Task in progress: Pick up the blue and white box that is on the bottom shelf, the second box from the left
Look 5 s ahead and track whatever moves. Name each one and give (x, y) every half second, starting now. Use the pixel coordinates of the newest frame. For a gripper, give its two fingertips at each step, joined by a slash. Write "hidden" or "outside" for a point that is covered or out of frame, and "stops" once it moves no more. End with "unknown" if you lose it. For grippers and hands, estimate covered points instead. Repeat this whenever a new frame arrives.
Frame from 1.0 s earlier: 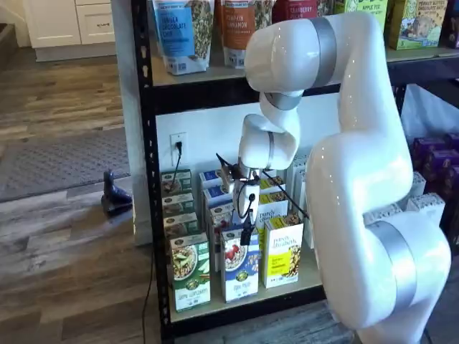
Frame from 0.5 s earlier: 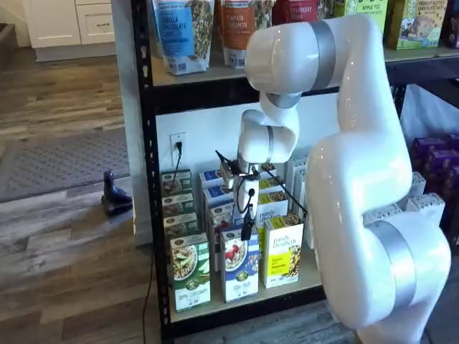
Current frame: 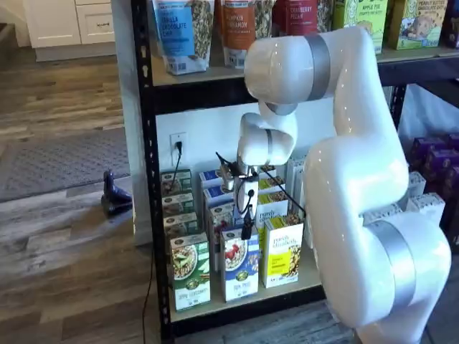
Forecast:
robot gripper: (246, 239)/(240, 224) (247, 242)/(240, 227) (244, 247)/(238, 232) (242, 247)/(237, 233) (242, 245)/(237, 231) (244, 249)/(239, 236) (245, 256)/(241, 246) (245, 258)/(242, 249) (246, 258)/(242, 249) (247, 259)/(244, 250) (251, 259)/(247, 250)

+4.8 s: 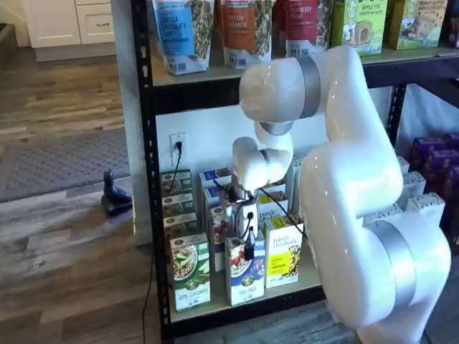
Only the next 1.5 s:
blue and white oatmeal box: (245, 269) (250, 268) (255, 267) (259, 267)
robot gripper: (249, 259)/(245, 251) (254, 258)/(250, 249) (259, 256)/(256, 247) (263, 254)/(260, 246)

